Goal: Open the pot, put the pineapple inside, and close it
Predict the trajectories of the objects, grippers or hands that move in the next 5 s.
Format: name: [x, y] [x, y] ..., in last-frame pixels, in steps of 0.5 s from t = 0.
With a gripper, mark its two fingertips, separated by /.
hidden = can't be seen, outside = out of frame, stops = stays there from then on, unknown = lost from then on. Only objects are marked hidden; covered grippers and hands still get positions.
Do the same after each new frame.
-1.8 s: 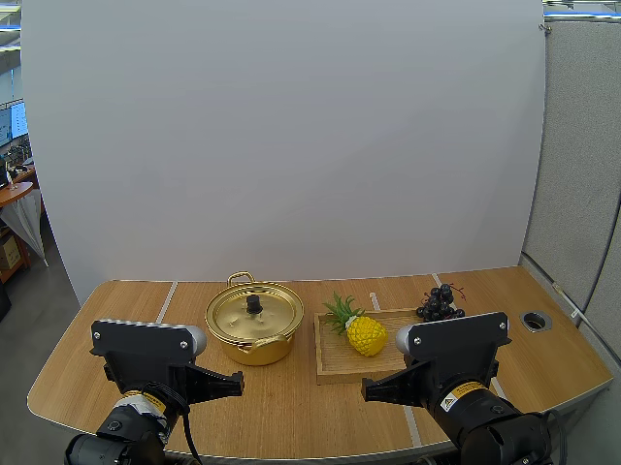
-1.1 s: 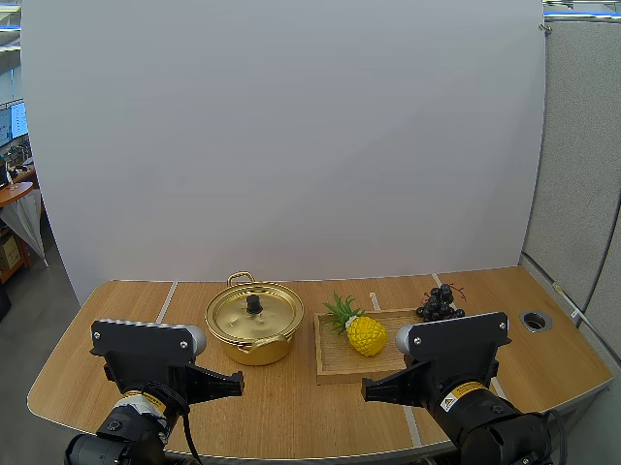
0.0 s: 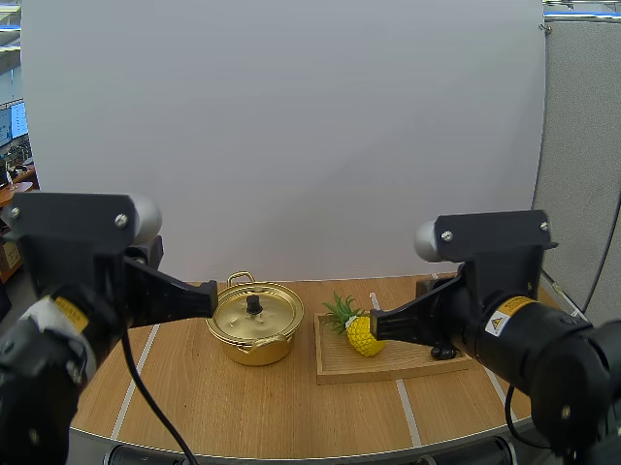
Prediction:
gold pot lid with black knob: [254, 312] [254, 312] [254, 312] [254, 312] [254, 312] [254, 312] [254, 312] [254, 312] [254, 312] [253, 312] [237, 240]
robot's left gripper: [162, 247]/[162, 247] [192, 272]/[192, 272] [177, 273]/[216, 275] [177, 266]/[224, 284] [181, 262]/[224, 287] [203, 264]/[237, 292] [232, 270]/[259, 292] [249, 290]/[274, 310] [251, 287]/[276, 305] [253, 298]/[263, 304] [250, 279]/[260, 286]
robot's right gripper: [419, 297]/[419, 297] [407, 287]/[407, 287] [379, 294]/[432, 290] [383, 295]/[437, 289] stops

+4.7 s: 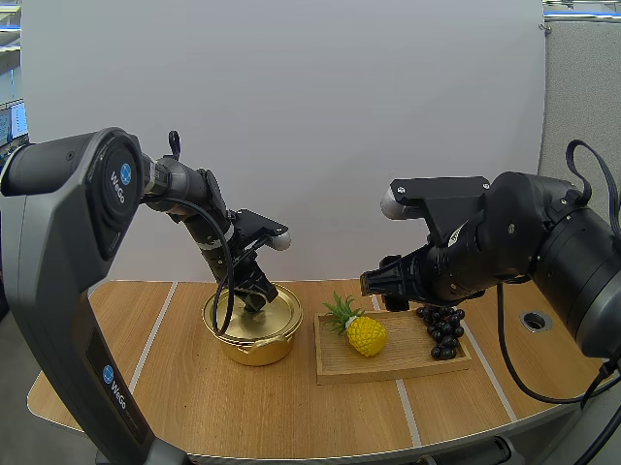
gold pot lid with black knob: [252, 312] [228, 193] [203, 74] hidden hidden hidden hidden hidden hidden hidden hidden
yellow toy pineapple: [359, 328] [359, 328] [359, 328] [359, 328] [359, 328] [359, 328] [359, 328] [360, 327] [362, 327] [361, 318] [300, 279]
robot's left gripper: [253, 299]/[263, 305] [246, 231]/[257, 239] [205, 37]/[223, 44] outside outside stops
robot's right gripper: [383, 295]/[437, 289] [383, 295]/[437, 289] [382, 299]/[435, 286] [370, 308]/[416, 288] [357, 290]/[395, 273] [353, 323]/[385, 307] [353, 328]/[384, 312] [350, 334]/[381, 319] [351, 349]/[380, 334] [348, 341]/[375, 329] [287, 299]/[315, 282]

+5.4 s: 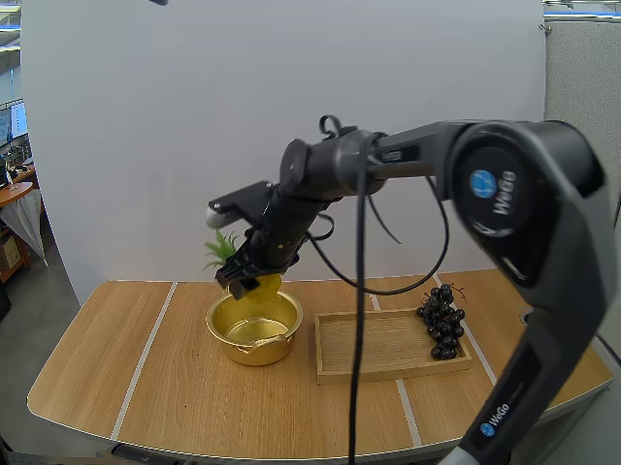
yellow toy pineapple: [248, 272] [252, 306] [260, 320] [261, 322] [259, 326] stops
robot's right gripper: [236, 295]/[265, 278] [239, 329]/[267, 314] [250, 341]/[277, 325] [251, 345]/[278, 329] [248, 346]/[279, 328] [242, 311]/[274, 292] [243, 273]/[280, 253] [277, 287]/[319, 260] [324, 297]/[327, 294] [330, 301]/[331, 301] [331, 301]/[331, 301]

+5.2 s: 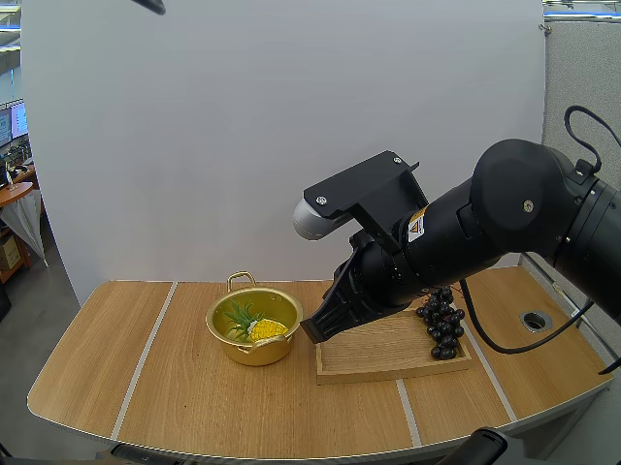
gold pot lid with black knob: hidden [165, 1] [204, 117] [238, 235] [253, 281] [254, 294] [254, 303] [254, 306] [253, 310] stops
robot's left gripper: outside outside [213, 96]/[228, 104] [234, 219]/[246, 227] [256, 265]/[265, 273] [256, 277]/[265, 285] [257, 291]/[266, 299] [257, 297]/[266, 305] [250, 296]/[272, 316] [241, 210]/[266, 237] [206, 86]/[246, 123]

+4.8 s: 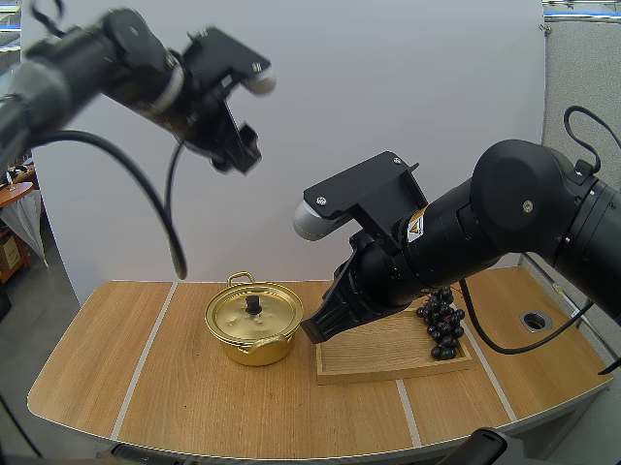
robot's left gripper: [222, 127]/[256, 159] [191, 61]/[223, 91] [183, 50]/[183, 50] [156, 43]/[156, 43] [129, 46]/[129, 46] [102, 84]/[102, 84] [81, 109]/[82, 109] [127, 187]/[127, 187] [174, 295]/[174, 295] [182, 323]/[182, 323] [188, 344]/[188, 344]
robot's right gripper: [331, 302]/[331, 302] [331, 302]/[331, 302] [330, 302]/[330, 302] [320, 289]/[320, 289] [392, 158]/[392, 158] [467, 72]/[467, 72] [485, 84]/[485, 84] [452, 171]/[452, 171] [420, 308]/[420, 308] [415, 345]/[415, 345] [416, 356]/[416, 356]

